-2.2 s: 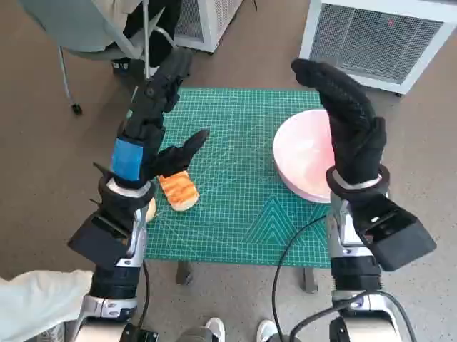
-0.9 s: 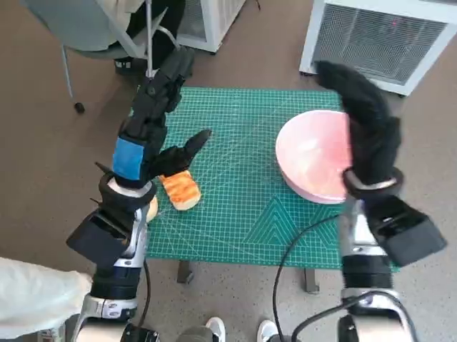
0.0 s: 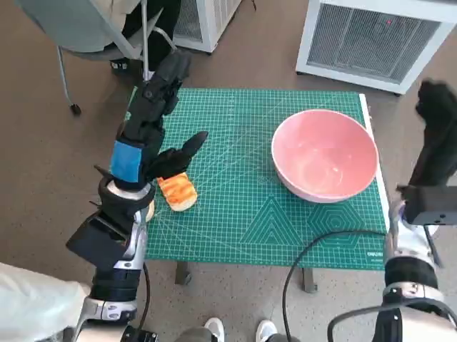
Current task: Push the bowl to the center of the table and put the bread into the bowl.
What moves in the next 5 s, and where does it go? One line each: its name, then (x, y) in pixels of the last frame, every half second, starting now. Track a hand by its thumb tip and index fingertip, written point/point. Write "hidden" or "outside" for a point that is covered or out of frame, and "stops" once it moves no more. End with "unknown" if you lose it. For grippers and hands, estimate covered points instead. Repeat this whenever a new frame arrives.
pink bowl: (325, 155) (325, 155) (310, 155) (289, 154) (263, 154) (248, 155) stops
left robot hand: (206, 133)/(186, 53) (206, 133)/(186, 54) (205, 134)/(184, 56) (201, 137)/(180, 60) (192, 141)/(171, 68) (177, 147)/(158, 77) (154, 160)/(144, 97) (138, 182)/(152, 131) (148, 200)/(174, 161) (156, 205)/(187, 171) (165, 206)/(197, 175)
right robot hand: (456, 109)/(426, 83) (441, 131)/(411, 119) (410, 134)/(381, 126) (382, 128)/(352, 123) (357, 115)/(327, 113) (343, 105)/(312, 103) (347, 84)/(308, 73) (362, 75)/(292, 37) (354, 103)/(275, 60) (355, 113)/(274, 67) (357, 118)/(276, 70)

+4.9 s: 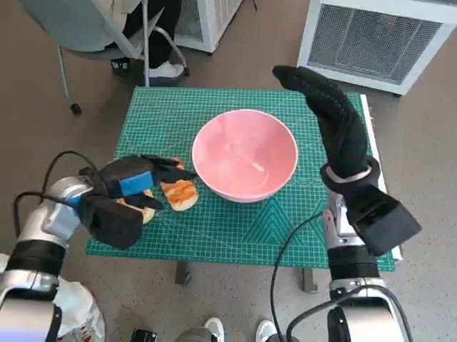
pink bowl: (245, 155) (248, 155) (255, 152) stops
long striped bread: (177, 185) (179, 182) (182, 180) (176, 181) (162, 163) (183, 122) (238, 118) (247, 132) (254, 154) (261, 162) (263, 159)
left robot hand: (163, 207)/(196, 175) (171, 205)/(202, 175) (180, 200)/(211, 175) (174, 200)/(200, 180) (161, 181)/(184, 159) (180, 144)/(203, 115) (231, 138)/(259, 111) (241, 150)/(270, 127) (235, 160)/(271, 123) (194, 170)/(231, 118) (132, 185)/(162, 124)
right robot hand: (356, 118)/(276, 70) (358, 120)/(278, 73) (358, 122)/(279, 74) (359, 123)/(281, 77) (359, 123)/(280, 76) (360, 123)/(282, 77) (366, 123)/(288, 77) (376, 124)/(296, 76) (380, 127)/(299, 79) stops

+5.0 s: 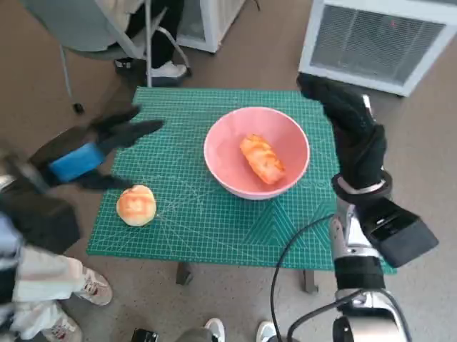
long striped bread: (263, 159) (264, 159) (255, 164) stops
round bread bun: (136, 205) (136, 205) (136, 205) (136, 203) (133, 190) (131, 177) (154, 147) (194, 116) (241, 126) (246, 160) (237, 170)
left robot hand: (132, 185)/(162, 124) (110, 214)/(134, 154) (119, 224)/(141, 168) (136, 227)/(158, 179) (136, 211)/(155, 172) (136, 195)/(151, 165) (158, 167)/(174, 140) (196, 140)/(217, 112) (242, 145)/(265, 120) (246, 156)/(278, 112) (251, 153)/(277, 92)
right robot hand: (381, 127)/(299, 78) (373, 127)/(292, 82) (371, 127)/(290, 82) (373, 126)/(292, 81) (373, 126)/(291, 81) (373, 126)/(291, 81) (373, 125)/(291, 82) (373, 125)/(291, 82) (377, 126)/(295, 83) (383, 128)/(301, 81) (383, 130)/(302, 83)

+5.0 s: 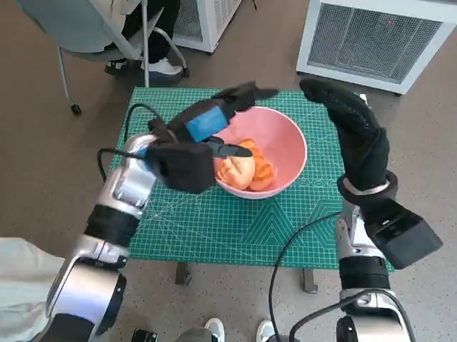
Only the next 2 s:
left robot hand: (251, 153)/(277, 92) (246, 123)/(238, 38) (233, 119)/(211, 37) (219, 117)/(201, 39) (219, 120)/(203, 39)
right robot hand: (383, 130)/(302, 83) (394, 120)/(311, 68) (403, 96)/(313, 37) (396, 93)/(305, 35) (392, 92)/(302, 36)

